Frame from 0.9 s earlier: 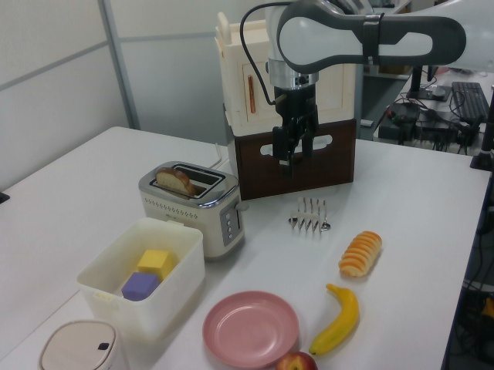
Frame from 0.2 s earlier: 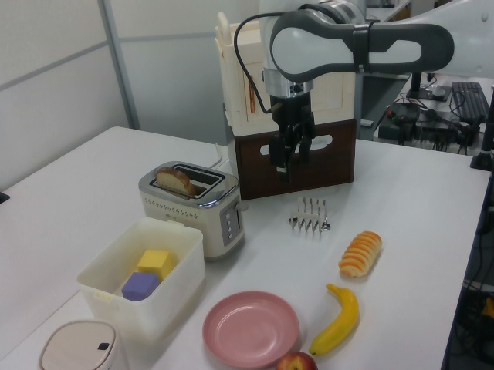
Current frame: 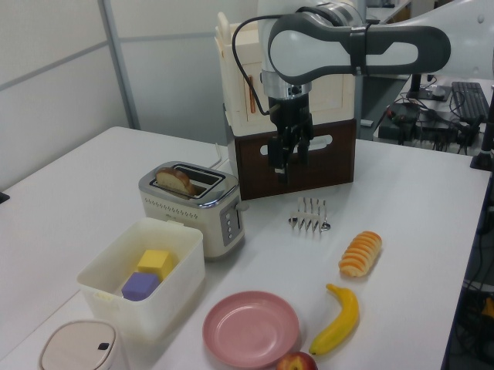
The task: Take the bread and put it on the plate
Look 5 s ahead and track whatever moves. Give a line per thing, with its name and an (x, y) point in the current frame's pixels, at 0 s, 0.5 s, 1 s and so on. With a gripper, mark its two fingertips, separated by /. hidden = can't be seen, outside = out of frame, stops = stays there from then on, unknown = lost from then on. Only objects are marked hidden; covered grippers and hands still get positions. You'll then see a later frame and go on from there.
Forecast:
slice of bread: (178, 197) (178, 197) (178, 197) (178, 197) (178, 197) (178, 197) (178, 195) (178, 172) (190, 139) (231, 212) (251, 273)
gripper: (303, 164)/(284, 182) (294, 162)/(275, 180) (281, 155)/(261, 173) (249, 148)/(229, 166) (212, 163)/(191, 179) (196, 171)/(176, 187) (187, 179)/(180, 186) (181, 150)/(178, 152) (198, 120)/(195, 121) (231, 190)/(229, 192) (242, 251)/(241, 254)

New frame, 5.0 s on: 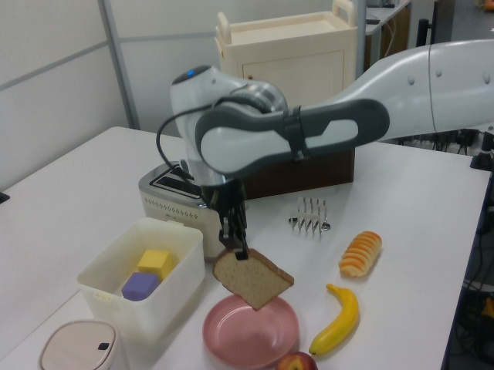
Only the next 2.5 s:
slice of bread: (252, 277) (264, 287) (247, 298) (254, 326) (251, 333) (251, 333)
gripper: (243, 254)/(242, 257) (254, 266)/(253, 269) (255, 261)/(251, 283) (246, 257)/(235, 290) (250, 225)/(235, 254) (289, 169)/(266, 190)

